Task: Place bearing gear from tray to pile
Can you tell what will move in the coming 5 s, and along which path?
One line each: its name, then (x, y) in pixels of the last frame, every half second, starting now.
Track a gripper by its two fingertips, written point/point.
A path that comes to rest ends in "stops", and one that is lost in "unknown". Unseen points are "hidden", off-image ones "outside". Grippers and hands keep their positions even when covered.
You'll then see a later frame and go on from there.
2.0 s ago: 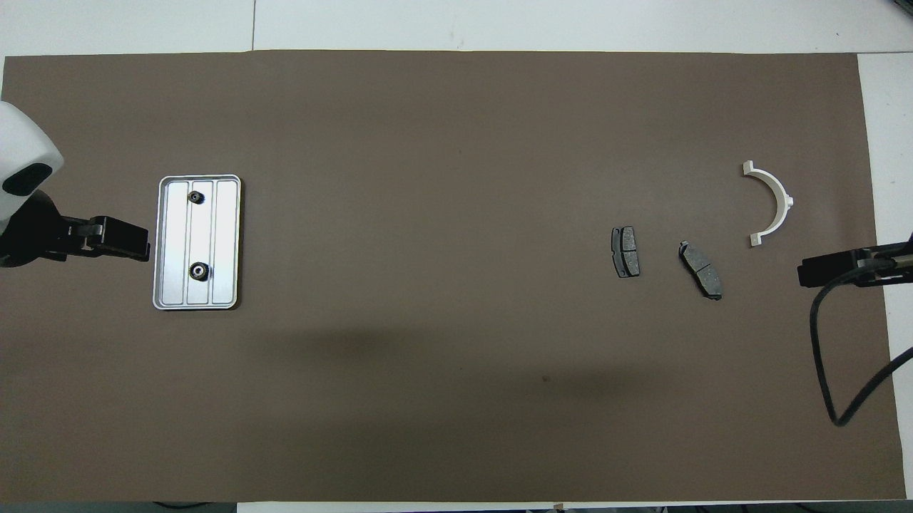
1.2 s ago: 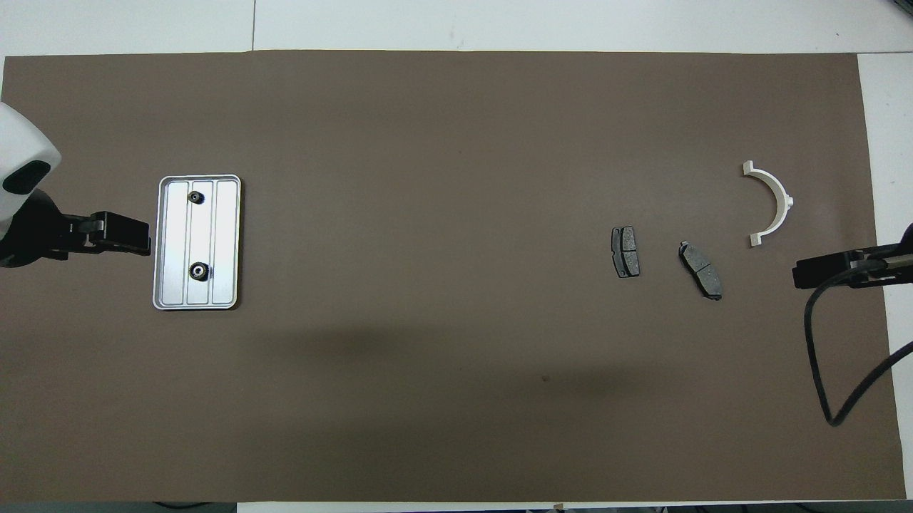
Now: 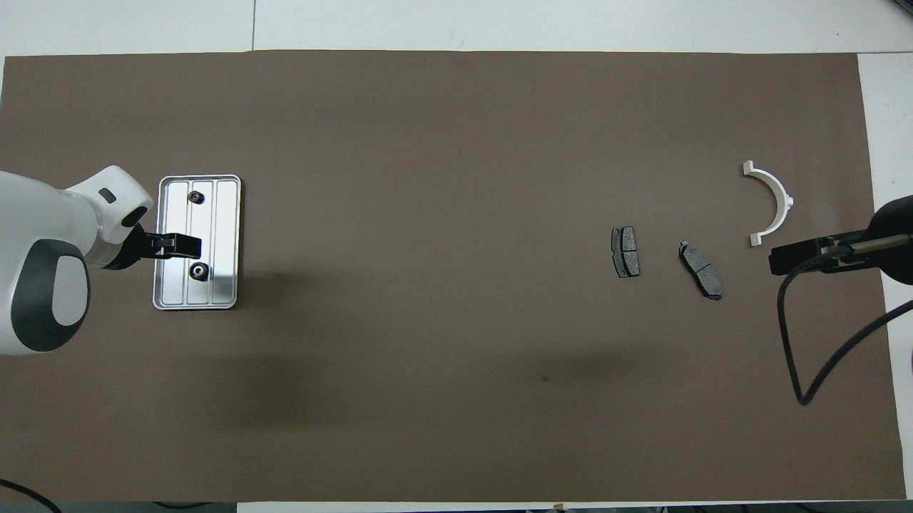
larger black bearing gear: (198, 271) (198, 271) (198, 271) (198, 271) (197, 271) (218, 261) (262, 243) (291, 231) hidden hidden hidden
robot's left gripper: (192, 250)/(136, 251) (209, 262)/(157, 263) (217, 263)/(167, 263) (210, 265)/(161, 264) (205, 264)/(164, 263) (195, 262)/(177, 261) (193, 221)/(172, 223) (344, 224)/(322, 230) (429, 256)/(410, 264) (449, 263)/(432, 270) (446, 273)/(429, 279)
robot's right gripper: (857, 254)/(777, 263) (850, 240)/(770, 247) (850, 240)/(771, 247) (850, 240)/(770, 247) (850, 241)/(771, 248) (849, 240)/(770, 247) (852, 241)/(773, 248) (850, 245)/(771, 251) (848, 245)/(770, 251) (843, 247)/(766, 253) (839, 248)/(763, 254)

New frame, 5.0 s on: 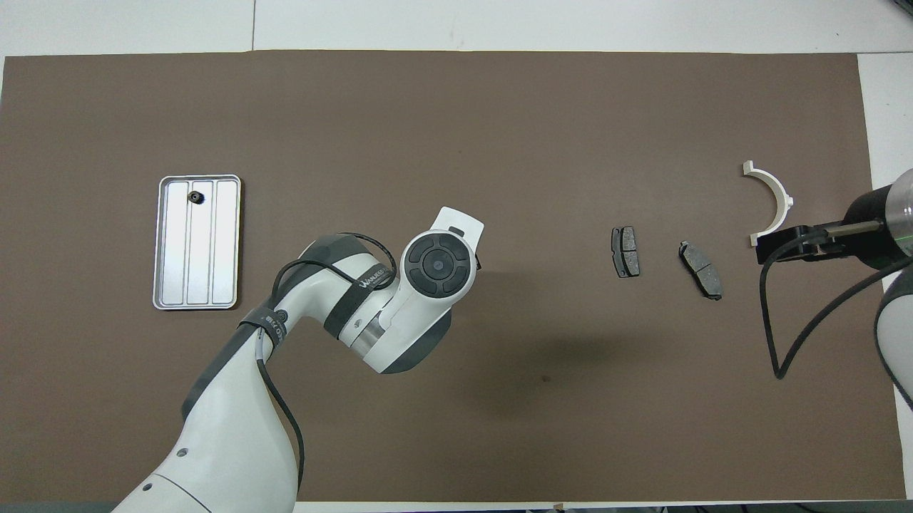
robot's left gripper: (446, 272)/(429, 278) (450, 271)/(427, 280) (400, 203)/(347, 223) (255, 189)/(192, 199) (147, 195)/(85, 195) (154, 199)/(97, 199) (170, 195)/(116, 195) (202, 191)/(153, 190) (212, 194)/(164, 193) stops
robot's right gripper: (840, 248)/(763, 254) (831, 242)/(757, 248) (822, 252)/(748, 256) (719, 265)/(648, 257) (599, 270)/(538, 254) (512, 282)/(459, 260) (455, 296)/(408, 274) (459, 289)/(415, 267) (461, 292)/(417, 270) (457, 289)/(426, 274) (450, 284)/(434, 276)

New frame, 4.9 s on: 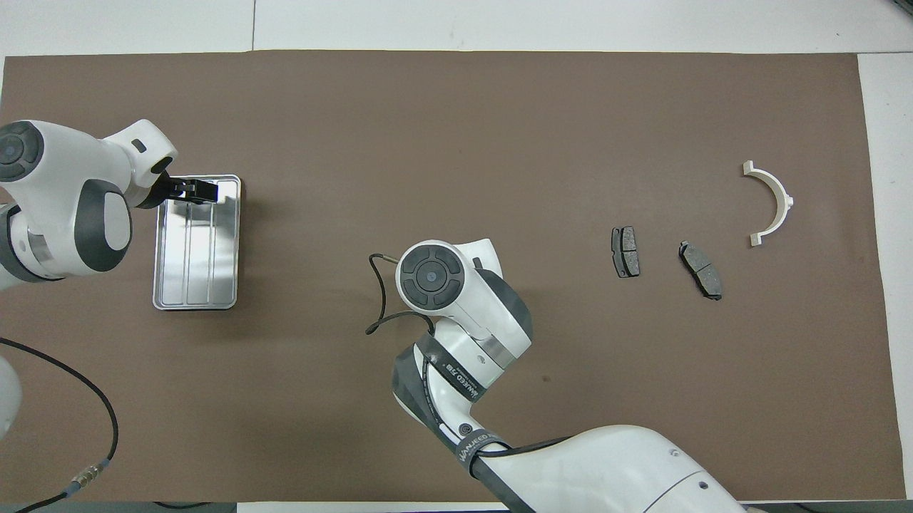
smaller black bearing gear: (195, 197) (195, 197) (195, 197) (195, 197) (194, 202) (205, 197) hidden hidden hidden hidden (448, 276)
robot's left gripper: (209, 194)/(160, 192) (210, 193)/(162, 191) (210, 193)/(166, 191) (202, 190)/(182, 190) (198, 197)/(186, 197) (208, 190)/(194, 192) (386, 223)/(372, 228) (454, 262)/(441, 266) (452, 266)/(441, 270) (459, 258)/(428, 270) (414, 217)/(363, 234)
robot's right gripper: (450, 284)/(434, 276) (470, 272)/(453, 265) (601, 218)/(578, 217) (716, 193)/(694, 198) (728, 195)/(709, 200) (721, 193)/(703, 198) (719, 194)/(701, 199) (727, 191)/(694, 201) (742, 186)/(693, 200) (758, 182)/(704, 201) (717, 205)/(656, 214)

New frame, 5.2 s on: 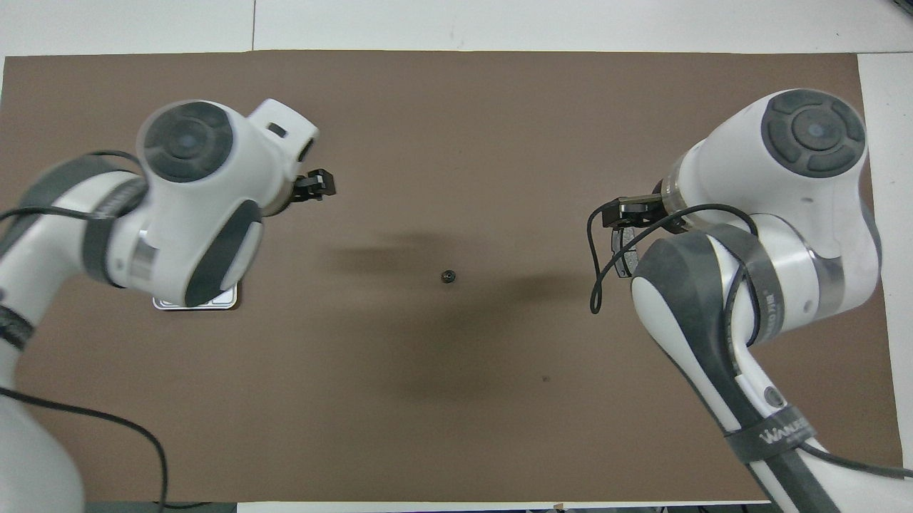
robot's left gripper: (314, 192)/(256, 204) (67, 213)/outside (43, 217)/outside (109, 220)/(32, 214) (119, 223)/(42, 215) stops
robot's right gripper: (680, 221)/(617, 223) (584, 265)/(523, 251) (516, 277)/(463, 258) (479, 284)/(431, 264) (468, 283)/(425, 266) (465, 285)/(424, 269) (457, 276)/(438, 269) (460, 273)/(448, 268) (566, 227)/(551, 225) (687, 194)/(671, 196) (691, 194)/(677, 197)

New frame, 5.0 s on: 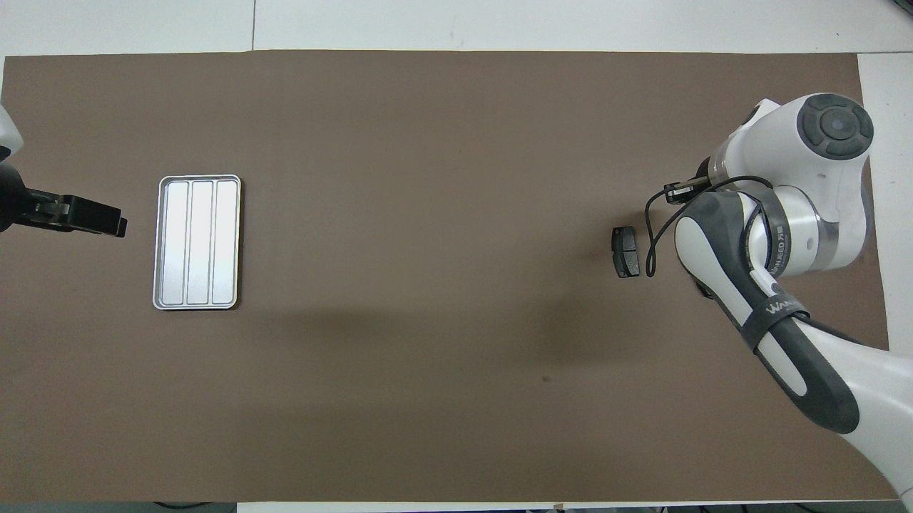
robot's right gripper: (693, 194)/(679, 197) (672, 191)/(660, 193) (668, 192)/(656, 195) (678, 190)/(646, 196) (692, 184)/(643, 194) (706, 180)/(655, 190) (730, 183)/(675, 192) (795, 226)/(726, 234) (835, 264)/(758, 270) (830, 255)/(752, 263) (830, 253)/(752, 260)

